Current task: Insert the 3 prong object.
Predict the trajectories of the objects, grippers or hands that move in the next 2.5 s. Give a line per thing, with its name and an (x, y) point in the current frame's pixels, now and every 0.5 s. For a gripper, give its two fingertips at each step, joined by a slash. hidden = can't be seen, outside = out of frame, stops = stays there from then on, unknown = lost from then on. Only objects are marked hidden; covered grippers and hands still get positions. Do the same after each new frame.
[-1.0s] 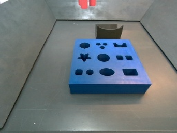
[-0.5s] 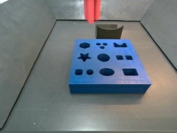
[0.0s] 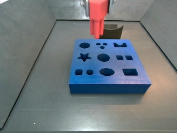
red three-prong peg: (98, 16) (101, 25) (102, 31) (103, 30) (103, 34) (104, 40)
gripper: (104, 13)/(91, 14) (107, 21)/(96, 23) (107, 28)/(98, 30) (108, 27)/(98, 29) (108, 32)/(98, 33) (109, 38)/(100, 39)

